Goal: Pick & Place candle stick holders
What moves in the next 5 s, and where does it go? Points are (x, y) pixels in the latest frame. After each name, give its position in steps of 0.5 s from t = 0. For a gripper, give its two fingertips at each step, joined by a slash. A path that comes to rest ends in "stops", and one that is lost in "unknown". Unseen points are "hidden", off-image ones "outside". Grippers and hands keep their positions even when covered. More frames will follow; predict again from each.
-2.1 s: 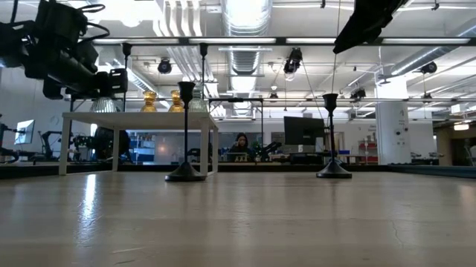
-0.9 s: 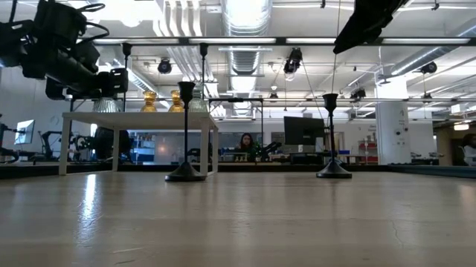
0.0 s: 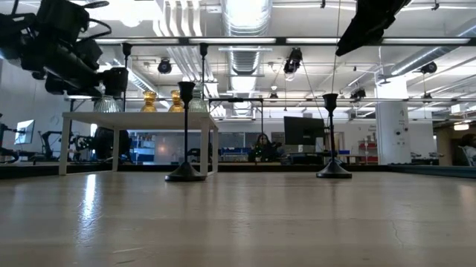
black candlestick holder: (332, 136) (332, 136) (332, 136) (332, 136) (332, 136) (332, 136) (332, 136) (329, 121) (313, 45) (289, 3) (267, 0)
robot's left gripper: (101, 94)/(120, 94) (92, 53)/(110, 50) (126, 1)/outside outside (148, 16)/outside (154, 37)/(149, 20) (158, 30)/(153, 14) (157, 34)/(151, 17) (165, 32)/(160, 15) (193, 3)/outside outside
robot's right gripper: (338, 47)/(337, 55) (340, 49)/(339, 57) (338, 48)/(337, 56) (336, 52)/(337, 59) (335, 102)/(342, 105) (336, 119)/(344, 123) (324, 124)/(332, 127) (318, 130)/(319, 130) (291, 39)/(291, 39) outside outside

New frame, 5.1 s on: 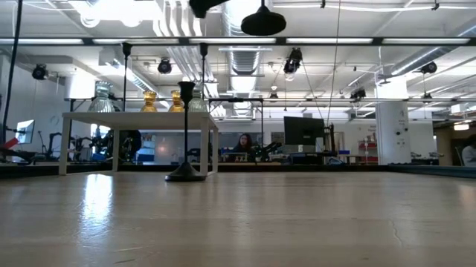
black candlestick holder: (263, 0) (257, 0) (258, 0) (257, 0) (230, 5) (202, 11) (164, 35) (162, 57) (166, 76) (170, 79) (173, 83)
robot's left gripper: outside outside outside outside outside outside (165, 34)/(166, 34) (166, 57)/(167, 57) (171, 79)/(172, 79) (175, 85)/(176, 85) (177, 89)/(178, 89)
robot's right gripper: outside outside outside outside outside (332, 14)/(333, 24) (360, 30)/(362, 41) (358, 29)/(360, 41) (358, 29)/(359, 41) (358, 31)/(359, 42) (359, 35)/(360, 46)

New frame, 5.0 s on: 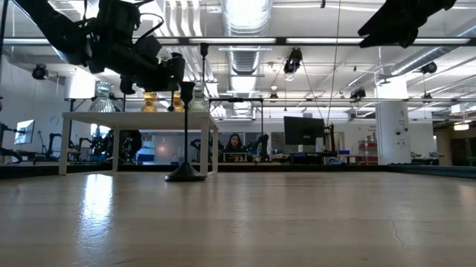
black candlestick holder: (186, 132) (186, 132) (186, 132) (186, 132) (186, 132) (186, 132) (186, 132) (186, 132) (187, 130) (185, 109) (166, 56)
robot's left gripper: (177, 89)/(178, 89) (175, 90)/(178, 90) (164, 82)/(173, 81) (161, 68)/(169, 64) (150, 34)/(140, 20) (145, 77)/(136, 70) (161, 108)/(163, 108) (177, 119)/(181, 118) (189, 124)/(192, 124) (196, 102)/(197, 102) (163, 42)/(164, 42)
robot's right gripper: (359, 35)/(360, 46) (360, 44)/(361, 54) (360, 44)/(360, 54) (360, 43)/(360, 53) (359, 43)/(360, 53) (358, 41)/(359, 51) stops

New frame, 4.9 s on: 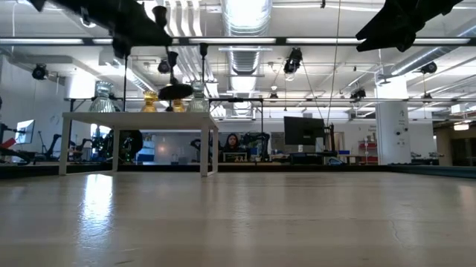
black candlestick holder: (169, 53) (157, 65) (145, 76) (140, 83) stops
robot's left gripper: (173, 45)/(173, 44) (144, 51)/(145, 51) (140, 71)/(141, 71) (143, 79)/(144, 79) (143, 82)/(144, 82) (141, 86)/(145, 85) (131, 82)/(141, 81) (142, 22)/(142, 12) (136, 4)/(136, 3) (139, 65)/(138, 65) (123, 98)/(123, 98)

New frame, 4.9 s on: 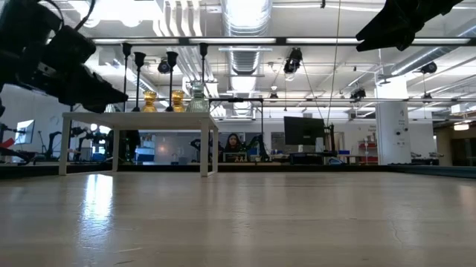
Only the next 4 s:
robot's left gripper: (126, 100)/(126, 99) (118, 75)/(117, 74) stops
robot's right gripper: (357, 39)/(357, 49) (357, 39)/(357, 49) (357, 39)/(357, 49) (356, 38)/(356, 48) (358, 20)/(345, 34) (388, 45)/(367, 60) (398, 57)/(376, 68) stops

